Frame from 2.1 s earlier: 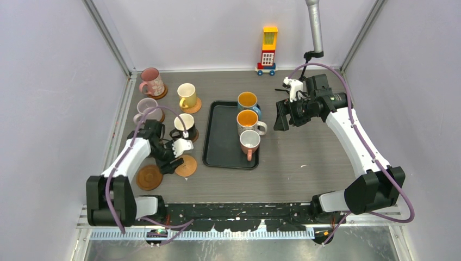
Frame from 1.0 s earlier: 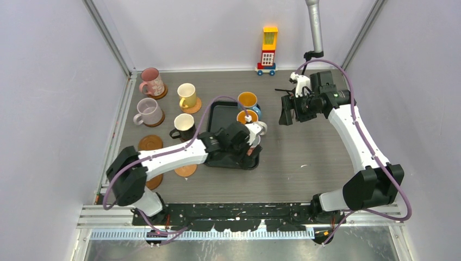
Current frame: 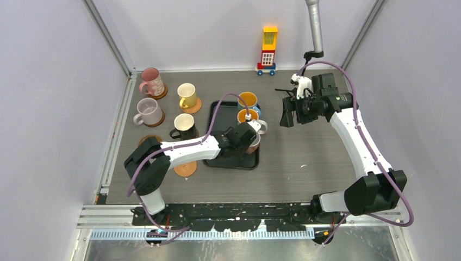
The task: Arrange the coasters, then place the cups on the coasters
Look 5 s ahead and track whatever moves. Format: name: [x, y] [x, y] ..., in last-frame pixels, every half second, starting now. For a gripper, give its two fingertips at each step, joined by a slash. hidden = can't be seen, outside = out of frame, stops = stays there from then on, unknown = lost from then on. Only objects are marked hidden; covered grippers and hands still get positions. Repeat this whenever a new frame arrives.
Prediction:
pink mug with white interior: [250, 143] [239, 143] [211, 143] [186, 155] [184, 156] stops
robot's left gripper: [238, 149]/[242, 151] [227, 150]/[229, 151] [200, 152]/[202, 154] [177, 163]/[178, 165] [175, 169]/[176, 171] [173, 164]/[175, 166] [173, 164]/[174, 166] [172, 166]/[177, 176] [171, 170]/[176, 182] [165, 141]/[173, 154] [193, 123]/[202, 136]

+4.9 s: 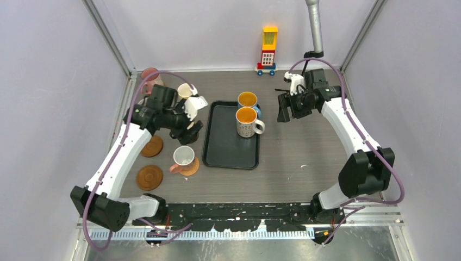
white patterned mug with orange interior: [248, 122] [246, 123] [241, 126] [239, 127] hidden [239, 126] [237, 124] [237, 116] [187, 93] [149, 110] [141, 126]
robot's left gripper: [188, 125]/[197, 139] [197, 114]/[209, 124] [202, 123]/[213, 129] [222, 133]/[235, 141] [233, 134]/[243, 139] [232, 130]/[236, 132] [229, 127]/[232, 129] [227, 122]/[230, 124] [177, 98]/[180, 99] [130, 114]/[134, 116] [133, 135]/[136, 137]
robot's right gripper: [278, 120]/[291, 116] [266, 126]/[277, 118] [246, 135]/[257, 126] [250, 125]/[263, 120] [272, 123]/[286, 121] [273, 125]/[288, 123] [273, 125]/[288, 123] [273, 125]/[288, 123] [271, 126]/[286, 124] stops

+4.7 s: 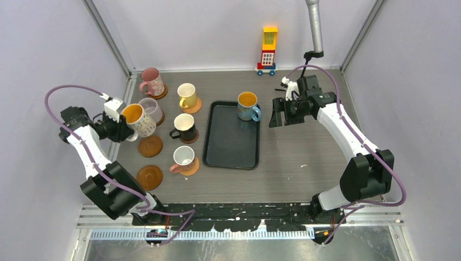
white patterned mug with orange interior: [139, 121] [142, 130] [145, 138] stops
blue mug with orange interior: [249, 106] [249, 106] [249, 106] [249, 106] [249, 106] [248, 107] [246, 108] [239, 110] stops
robot's left gripper: [130, 128]/[134, 130] [134, 138]/[137, 141] [135, 143]/[138, 145] [134, 142]/[138, 146] [124, 134]/[136, 148] [117, 118]/[134, 130] [121, 104]/[143, 110] [152, 92]/[173, 99] [210, 103]/[225, 115] [223, 107]/[232, 115] [225, 113]/[231, 119]
robot's right gripper: [270, 126]/[284, 124] [270, 126]/[284, 124] [270, 127]/[284, 125] [271, 128]/[285, 126] [271, 124]/[285, 121] [267, 110]/[278, 106] [260, 112]/[269, 108] [240, 121]/[248, 116] [251, 112]/[262, 109] [267, 119]/[280, 117] [270, 118]/[282, 116]

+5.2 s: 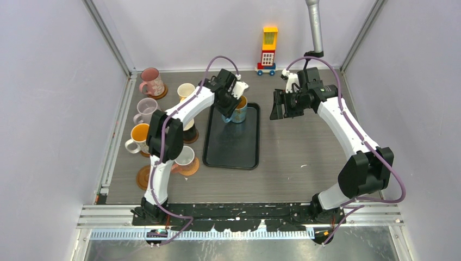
blue mug with orange interior: [237, 110] [238, 108] [228, 100] [185, 84] [135, 105] [136, 126] [141, 141] [142, 141] [140, 138] [142, 140] [145, 149]
robot's left gripper: [227, 114]/[231, 117] [228, 114]/[230, 116] [221, 106]/[223, 108] [179, 88]/[182, 90] [126, 114]/[129, 116] [122, 132]/[125, 135] [130, 147]/[133, 150] [133, 150]/[135, 154] [128, 142]/[130, 146] [128, 144]/[131, 148] [129, 160]/[132, 163]
robot's right gripper: [271, 118]/[283, 116] [271, 119]/[284, 117] [271, 119]/[284, 117] [270, 120]/[282, 118] [269, 123]/[280, 121] [268, 125]/[280, 121] [269, 128]/[281, 124] [269, 131]/[281, 127] [269, 131]/[281, 128] [269, 133]/[280, 130] [268, 137]/[279, 133]

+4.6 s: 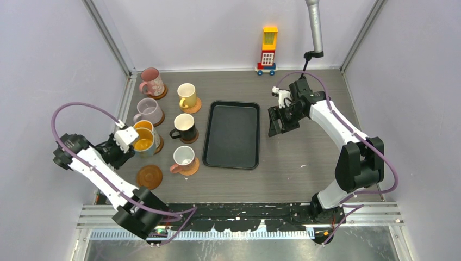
blue mug with orange interior: [144, 142] [146, 152] [147, 161] [148, 170] [146, 170] stops
robot's left gripper: [131, 149]/[134, 153] [129, 163]/[131, 167] [136, 171]/[137, 175] [137, 173]/[139, 177] [136, 175]/[137, 178] [133, 176]/[135, 180] [130, 177]/[132, 180] [128, 176]/[133, 186] [126, 179]/[132, 192] [97, 164]/[110, 182] [108, 133]/[124, 150]

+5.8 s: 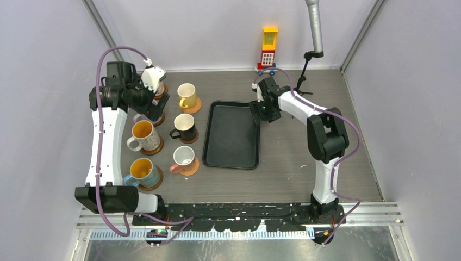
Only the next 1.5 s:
black rectangular tray: [232, 135] [239, 132] [243, 131] [244, 130]
robot's left gripper: [143, 100]/[163, 113] [143, 103]/[163, 115] [143, 101]/[163, 112] [147, 89]/[168, 94]
robot's right gripper: [256, 126]/[268, 122] [263, 119]/[268, 118] [261, 114]/[273, 111] [258, 95]/[272, 90]

